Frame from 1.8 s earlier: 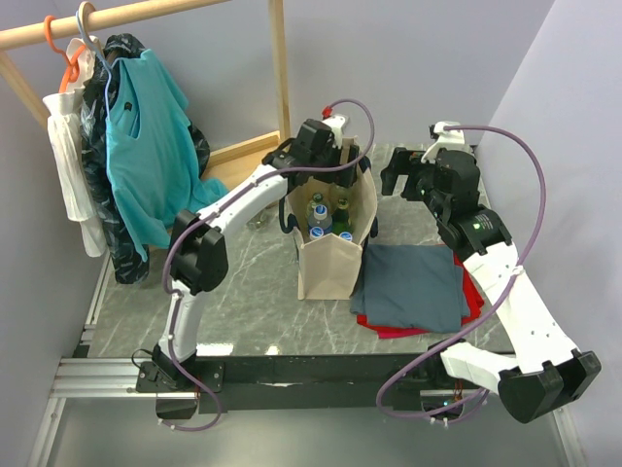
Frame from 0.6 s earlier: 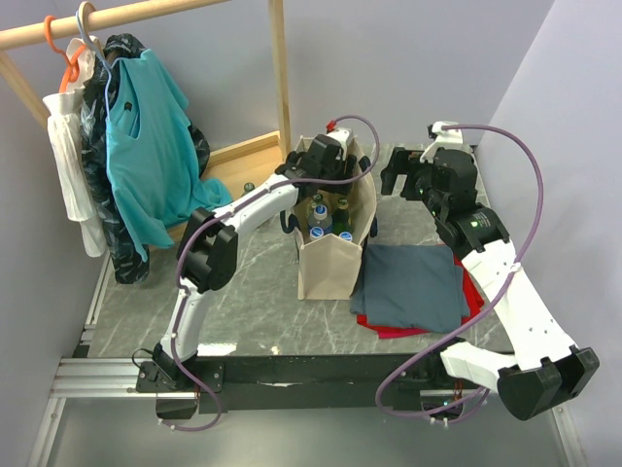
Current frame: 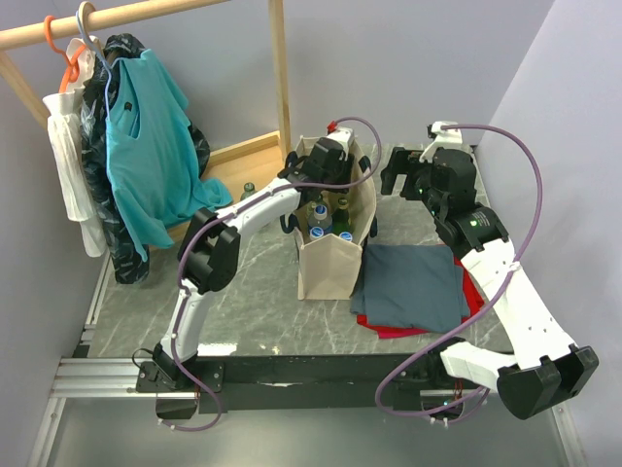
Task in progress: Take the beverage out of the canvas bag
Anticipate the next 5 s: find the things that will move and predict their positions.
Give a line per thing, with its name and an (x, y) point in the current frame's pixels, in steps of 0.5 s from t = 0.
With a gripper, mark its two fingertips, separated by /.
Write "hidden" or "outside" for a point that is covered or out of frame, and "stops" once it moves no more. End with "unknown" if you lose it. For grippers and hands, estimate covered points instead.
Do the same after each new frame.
clear glass bottle: (336, 193) (336, 193) (336, 193) (336, 193) (336, 193) (334, 189) (330, 181) (328, 176) (328, 173) (326, 168) (322, 163)
robot's left gripper: (336, 180)/(349, 183) (338, 177)/(346, 180) (337, 178)/(345, 180) (335, 177)/(343, 180) (334, 174)/(342, 177) (334, 170)/(342, 173) (331, 155)/(340, 158) (326, 146)/(335, 149) (324, 152)/(333, 155) (324, 141)/(333, 145) (319, 137)/(329, 141)

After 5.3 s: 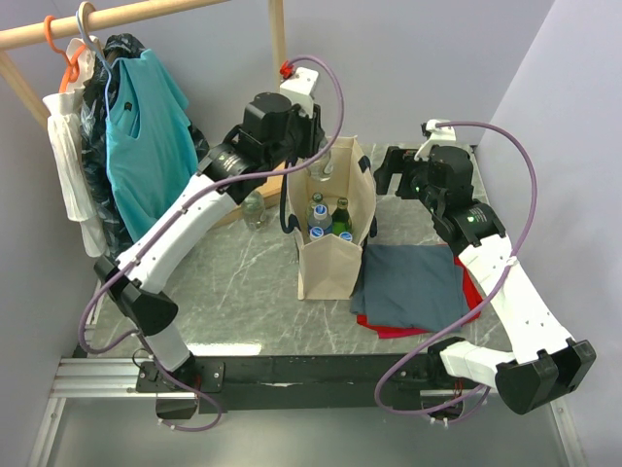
clear glass bottle: (320, 159) (306, 156) (286, 157) (267, 159) (266, 169) (270, 178) (275, 187) (277, 192) (280, 198) stops
robot's left gripper: (313, 130)/(323, 133) (301, 128)/(311, 131) (280, 132)/(291, 135) (253, 129)/(265, 131) (256, 144)/(267, 146) (261, 148)/(271, 150) (272, 160)/(282, 162) (276, 165)/(285, 166) (280, 175)/(288, 176) (281, 179)/(290, 180) (278, 181)/(287, 182)

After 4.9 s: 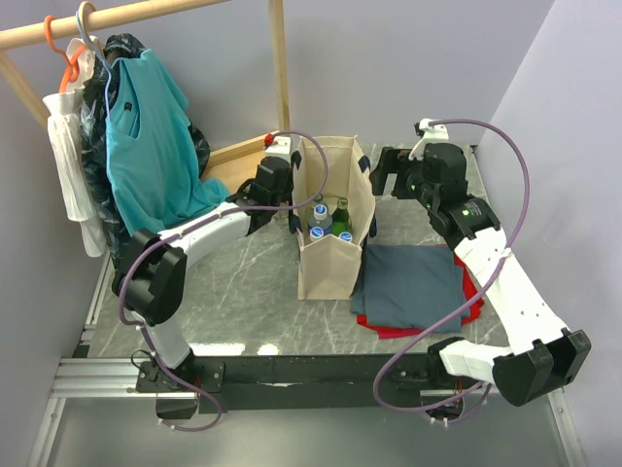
robot's left gripper: (279, 182)/(287, 183) (278, 184)/(286, 185) (277, 182)/(286, 183) (275, 183)/(283, 183) (274, 180)/(285, 180) (270, 177)/(290, 177) (263, 168)/(292, 166) (256, 157)/(288, 154) (261, 143)/(296, 144) (285, 133)/(317, 143) (304, 150)/(333, 165)

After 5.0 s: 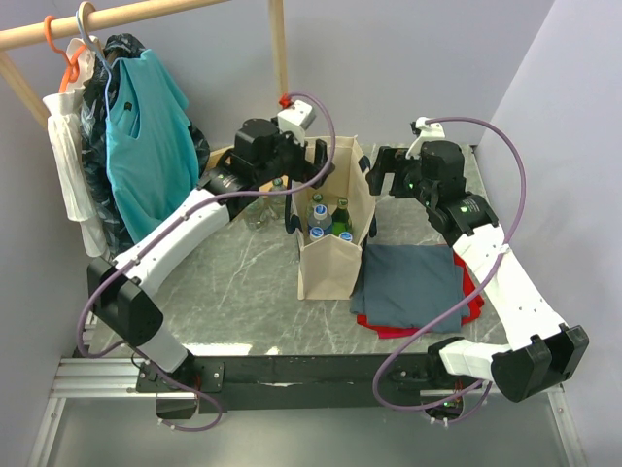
robot's left gripper: (306, 151)/(334, 168) (315, 161)/(342, 177) (316, 163)/(343, 179) (315, 157)/(343, 172) (316, 156)/(343, 172) (316, 156)/(343, 171) (315, 155)/(343, 170) (322, 162)/(347, 176) (324, 167)/(349, 180) (312, 174)/(339, 185) (306, 183)/(335, 193)
robot's right gripper: (367, 176)/(402, 175) (367, 176)/(402, 175) (343, 198)/(374, 191) (336, 237)/(367, 227) (333, 253)/(363, 238) (311, 258)/(336, 240) (315, 279)/(335, 255) (317, 290)/(334, 266) stops

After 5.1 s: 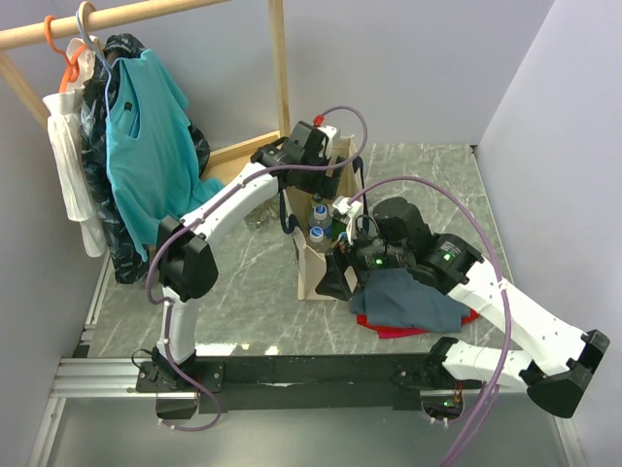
clear glass bottle: (316, 209) (316, 209) (316, 209) (316, 209) (316, 209) (316, 208) (316, 207) (316, 202) (316, 197) stops
robot's left gripper: (306, 185)/(334, 195) (306, 191)/(330, 200) (310, 197)/(327, 203) (314, 198)/(322, 202) (314, 198)/(322, 202) (314, 197)/(322, 201) (313, 194)/(321, 197) (313, 188)/(322, 192) (315, 179)/(324, 183) (315, 177)/(324, 180) (316, 173)/(325, 176)

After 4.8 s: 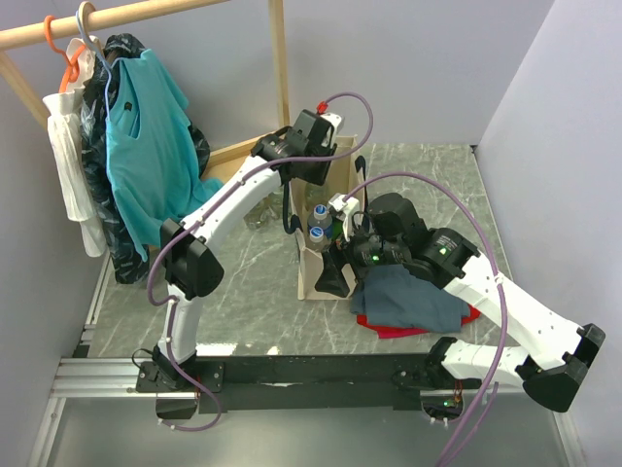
clear glass bottle: (315, 195) (317, 189) (319, 175) (312, 167) (301, 159) (290, 157) (280, 159) (260, 180) (259, 198) (260, 212) hidden
robot's left gripper: (315, 175)/(324, 179) (316, 170)/(325, 173) (315, 153)/(325, 156) (303, 138)/(313, 142) (299, 132)/(309, 135) (282, 127)/(294, 130) (270, 127)/(282, 130) (251, 147)/(263, 149) (257, 169)/(268, 171) (259, 183)/(270, 184) (264, 188)/(275, 189)

